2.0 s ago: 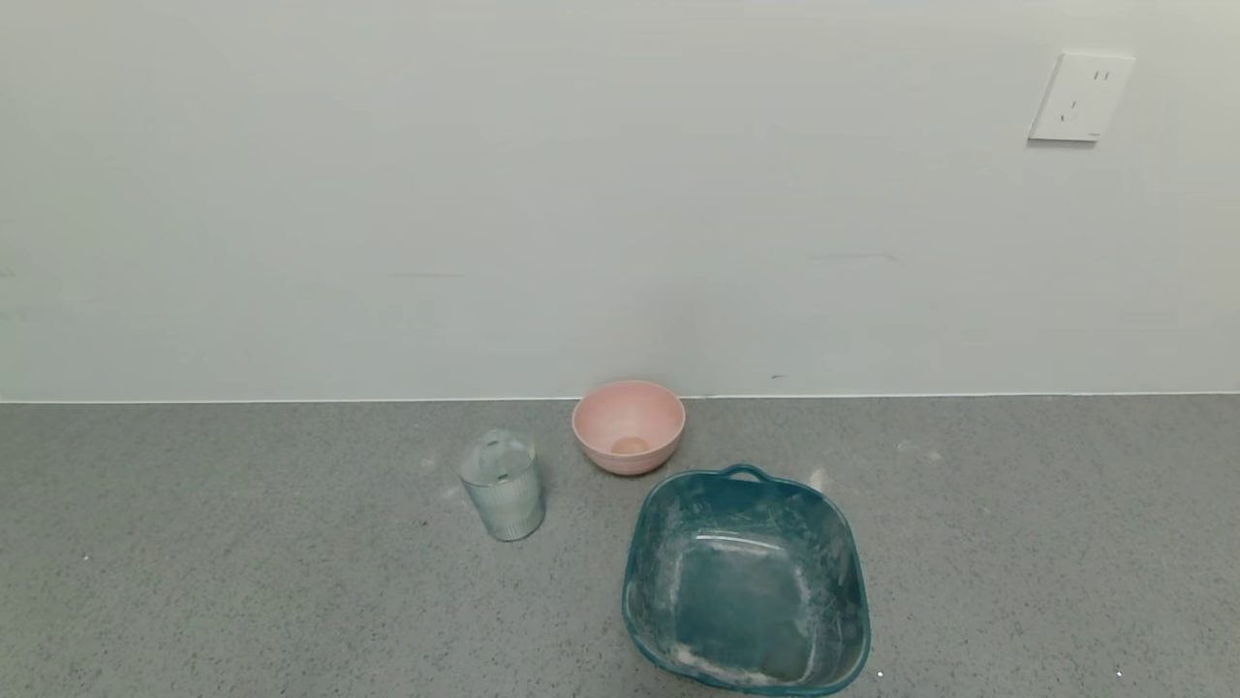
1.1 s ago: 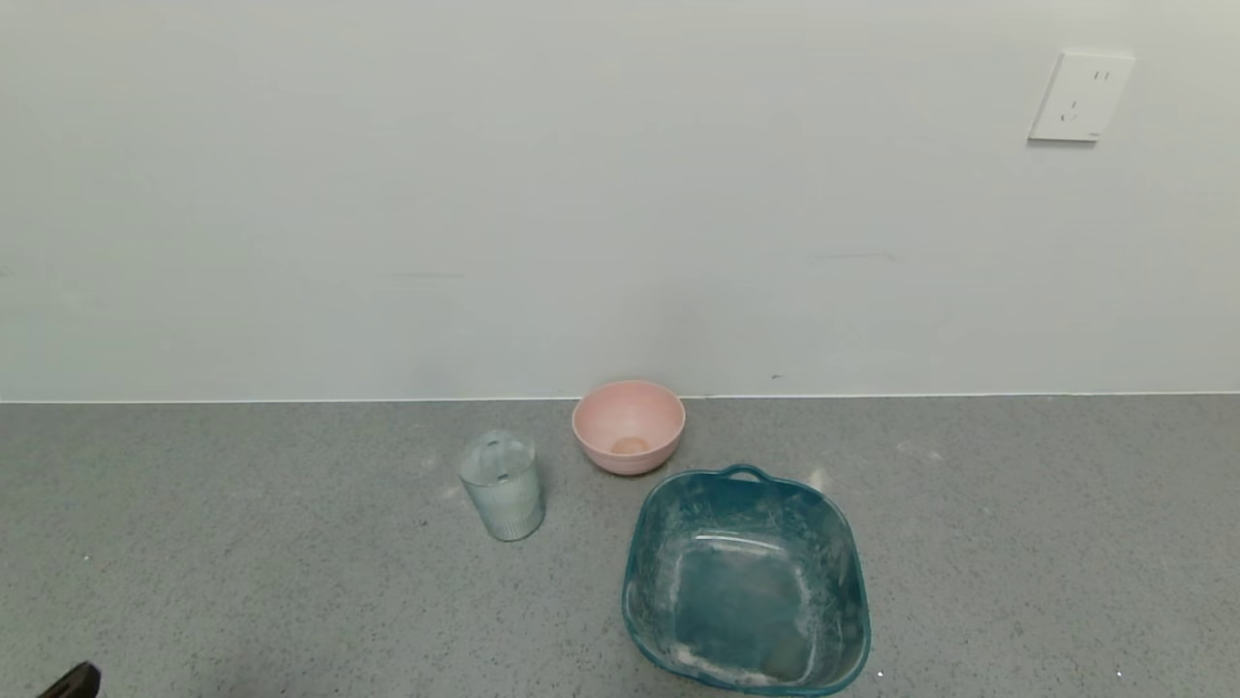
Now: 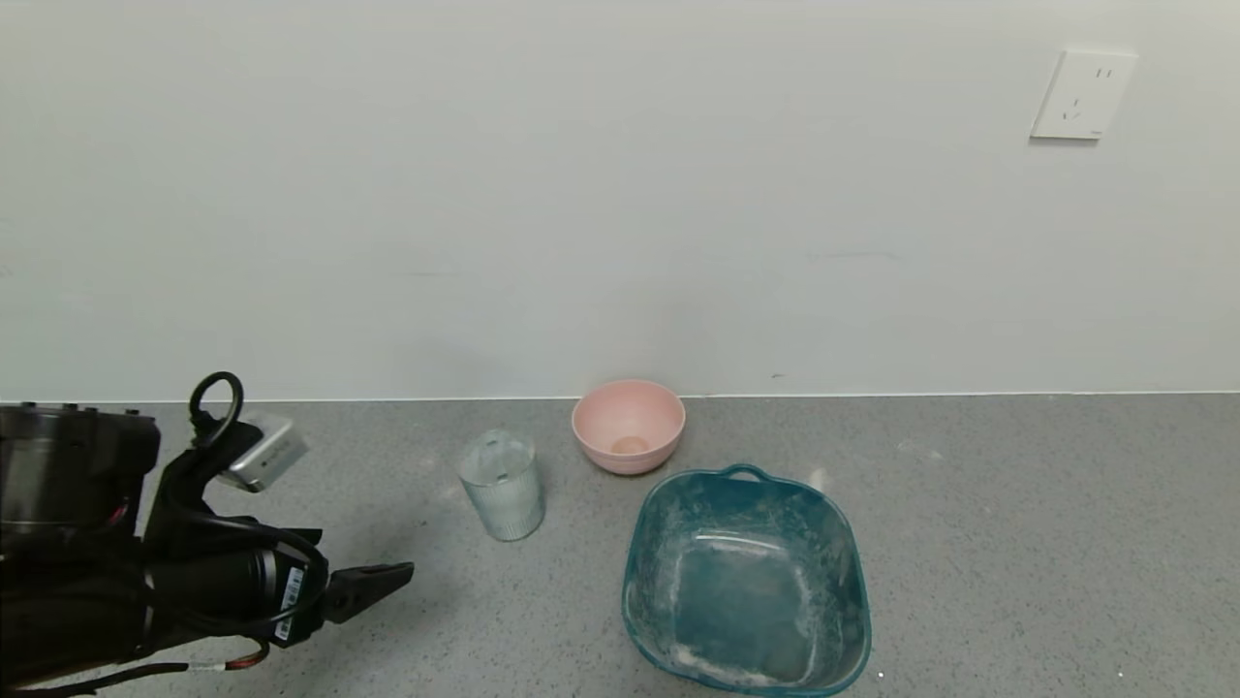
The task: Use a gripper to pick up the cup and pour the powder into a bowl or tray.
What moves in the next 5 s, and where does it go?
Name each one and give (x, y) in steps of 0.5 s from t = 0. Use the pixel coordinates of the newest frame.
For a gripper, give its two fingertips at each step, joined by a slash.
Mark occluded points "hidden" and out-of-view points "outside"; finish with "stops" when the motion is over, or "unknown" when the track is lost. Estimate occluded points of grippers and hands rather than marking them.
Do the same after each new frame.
robot's left gripper: (315, 536)/(404, 567) (386, 532)/(462, 566) (426, 513)/(496, 544) (455, 502)/(525, 527) (463, 496)/(531, 517) (470, 483)/(538, 500) (478, 473)/(545, 489) (483, 474)/(550, 490) (484, 474)/(547, 489) (490, 475)/(541, 487) (487, 470)/(539, 482)

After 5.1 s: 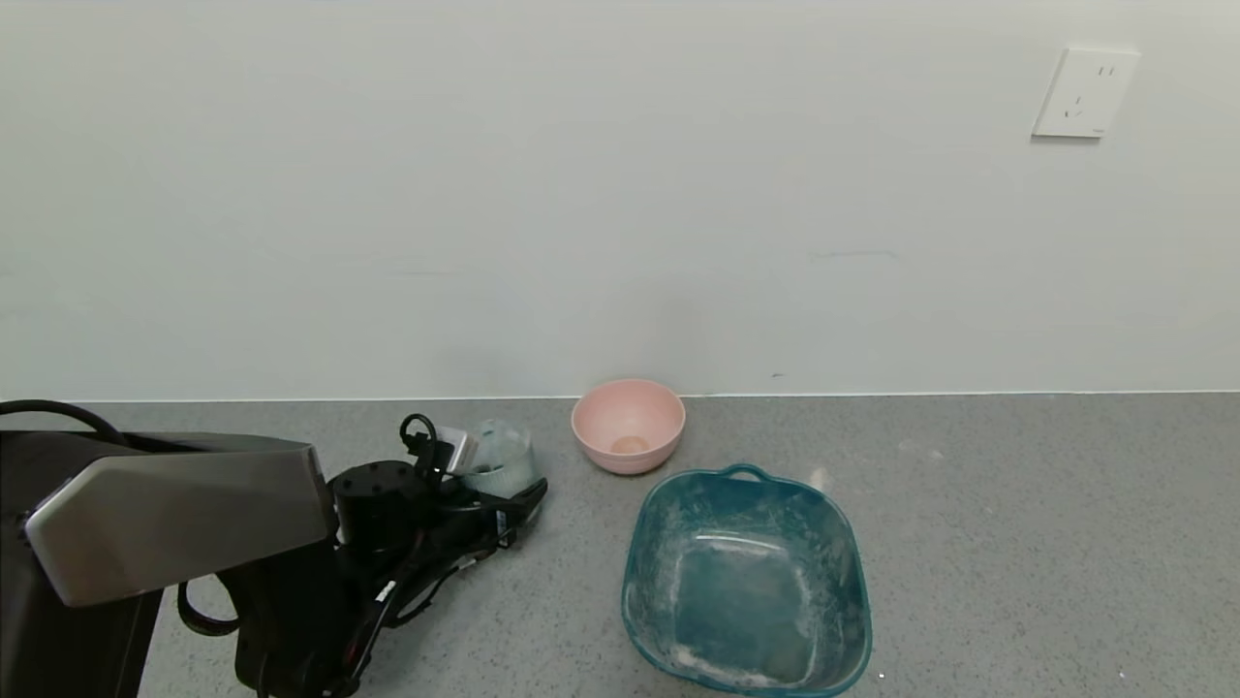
translucent ribbed cup: (502, 475) (506, 436) (537, 388) (578, 382) (613, 382) (638, 388) (647, 405) (645, 422) (643, 432) stops
robot's left gripper: (486, 469)/(538, 481) (481, 439)/(537, 452) (512, 381)/(570, 406) (542, 373)/(597, 413) (578, 359)/(628, 409) (585, 362)/(626, 419) (603, 387)/(631, 452) (609, 395)/(624, 463) (605, 406)/(610, 475) (615, 406)/(614, 475) (620, 404)/(612, 473)

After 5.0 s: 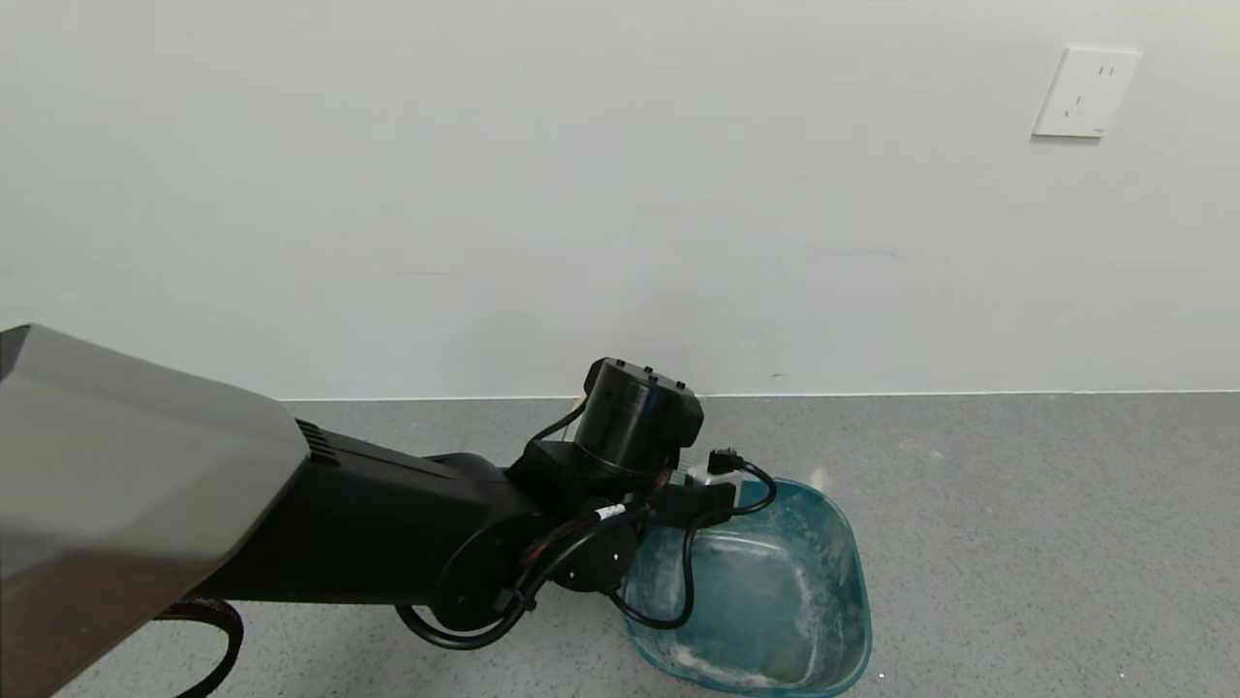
robot's left gripper: (620, 404)/(612, 473) (621, 402)/(606, 470) (630, 393)/(610, 460) (638, 392)/(614, 458) (642, 394)/(614, 459) (647, 397)/(617, 462) (657, 391)/(626, 456) (658, 393)/(627, 458) (657, 392)/(627, 458) (649, 403)/(632, 472) (630, 403)/(632, 474)

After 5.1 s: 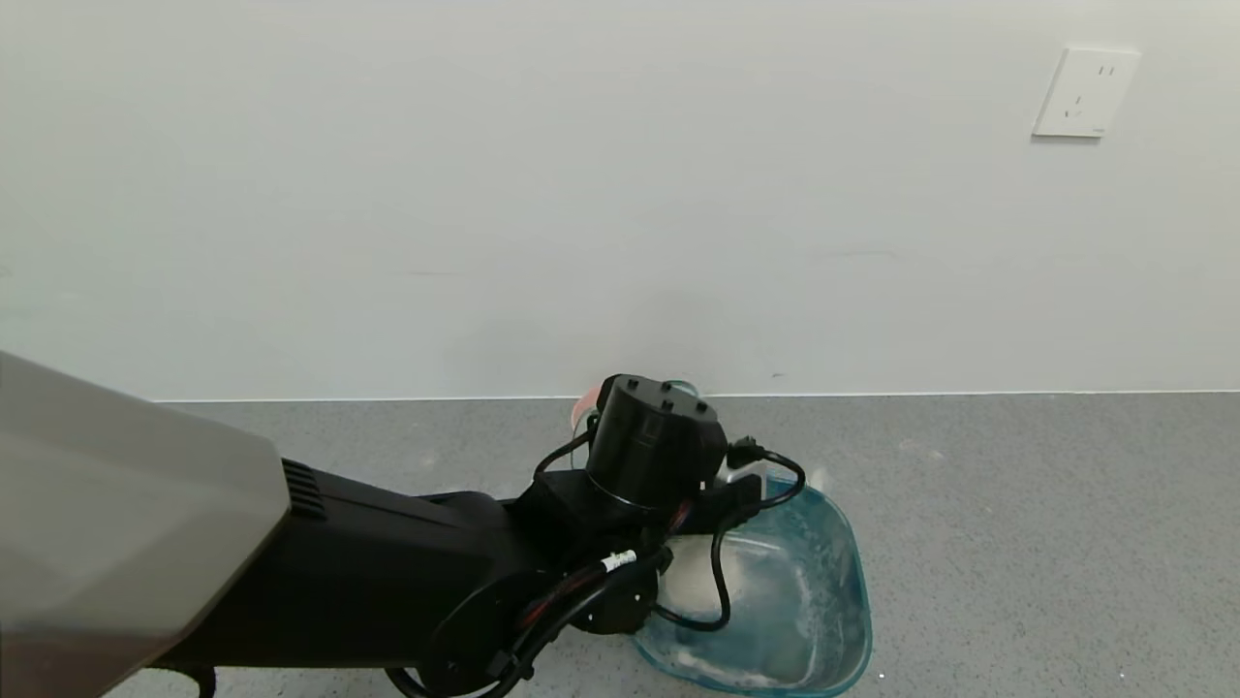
translucent ribbed cup: (645, 440) (621, 420) (593, 388) (551, 380) (499, 393) (475, 407) (494, 424) (497, 440) (497, 454) (500, 468) (501, 471)
robot's left gripper: (626, 401)/(632, 472) (585, 395)/(619, 460) (544, 373)/(605, 424) (504, 378)/(577, 418) (462, 403)/(532, 426) (461, 397)/(525, 412) (480, 429)/(538, 441) (478, 439)/(534, 447) (477, 453)/(532, 459) (480, 466)/(534, 473) (481, 470)/(534, 476)

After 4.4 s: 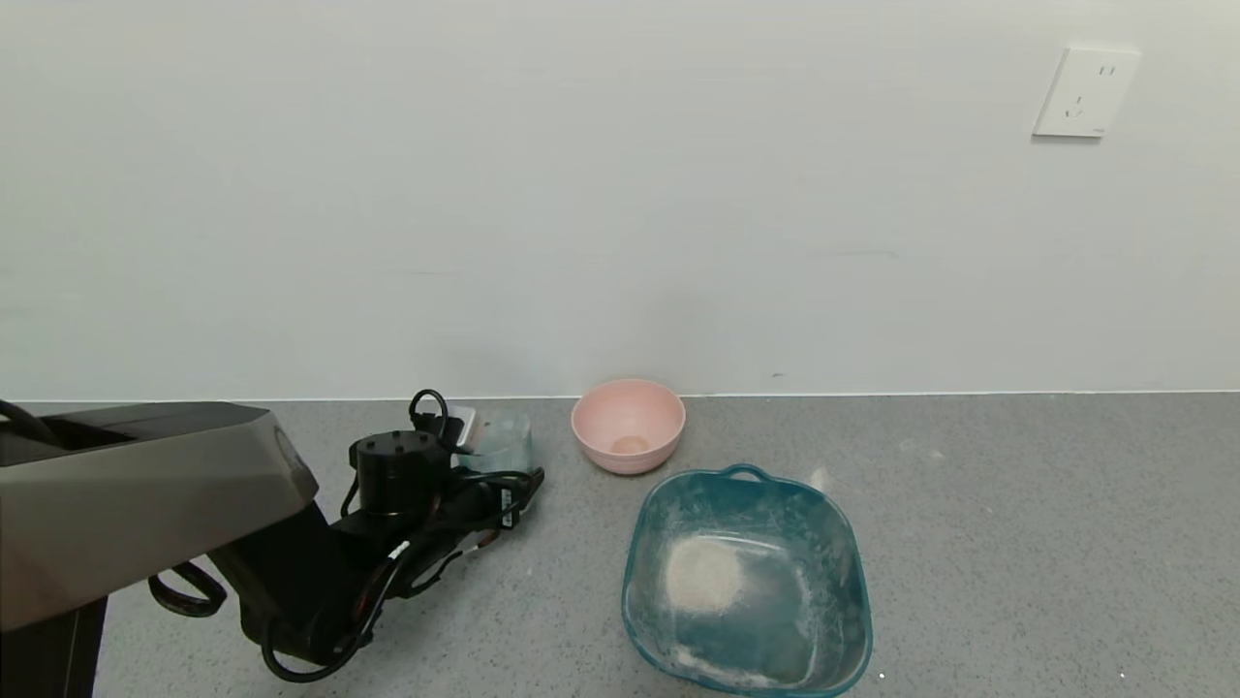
robot's left gripper: (480, 464)/(534, 471) (481, 469)/(534, 476) (483, 472)/(536, 478) (479, 474)/(541, 482) (471, 471)/(540, 482) (424, 449)/(507, 464) (255, 433)/(375, 451) outside/(36, 585) outside outside outside

